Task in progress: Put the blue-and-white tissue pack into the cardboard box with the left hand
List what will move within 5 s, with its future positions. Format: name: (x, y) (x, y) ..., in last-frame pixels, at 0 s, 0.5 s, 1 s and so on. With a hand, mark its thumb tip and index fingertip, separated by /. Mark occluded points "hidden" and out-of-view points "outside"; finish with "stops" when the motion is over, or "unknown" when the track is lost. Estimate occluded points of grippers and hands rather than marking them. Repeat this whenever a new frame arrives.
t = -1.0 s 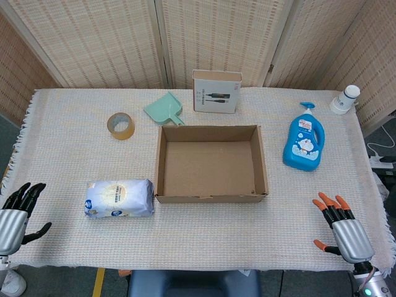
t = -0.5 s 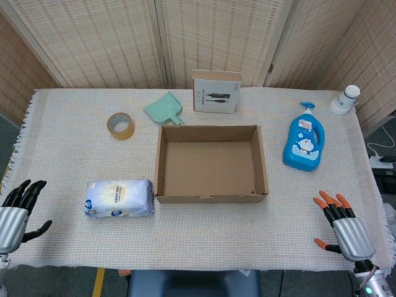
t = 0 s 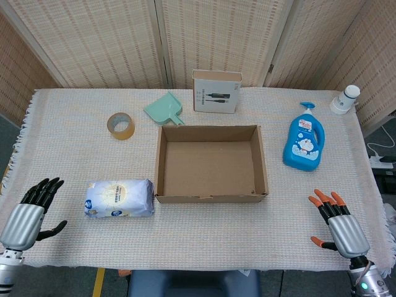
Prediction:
blue-and-white tissue pack: (119, 198) (119, 198) (119, 198) (119, 198) (118, 201) (104, 185) (116, 162) (168, 156) (210, 159) (222, 162) (225, 171)
left robot hand: (66, 222)/(63, 181) (100, 223)/(103, 183) (123, 218)/(131, 179) (124, 213)/(133, 177) (121, 215)/(129, 183) (108, 201)/(116, 168) (120, 181)/(131, 144) (168, 175)/(183, 137) (208, 177)/(225, 140) (215, 171)/(230, 133) (183, 161)/(193, 119)
right robot hand: (312, 238)/(309, 197) (311, 237)/(308, 196) (314, 236)/(312, 196) (317, 234)/(317, 194) (318, 234)/(317, 193) (318, 233)/(317, 193) (319, 233)/(320, 193) (325, 231)/(327, 190) (331, 230)/(335, 189) (331, 230)/(335, 189) (324, 232)/(326, 191)

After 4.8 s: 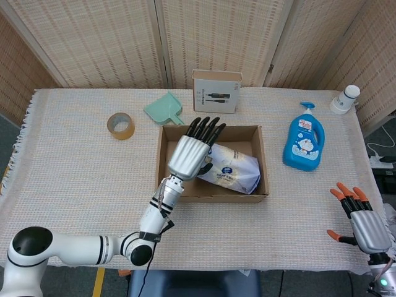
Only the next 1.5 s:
blue-and-white tissue pack: (227, 168) (221, 174) stops
left robot hand: (211, 165)/(225, 124) (140, 155)/(146, 110) (72, 182)/(71, 139) (48, 207)/(44, 167)
right robot hand: (327, 231)/(330, 190) (320, 234)/(320, 194) (318, 239)/(317, 198) (314, 243)/(312, 202)

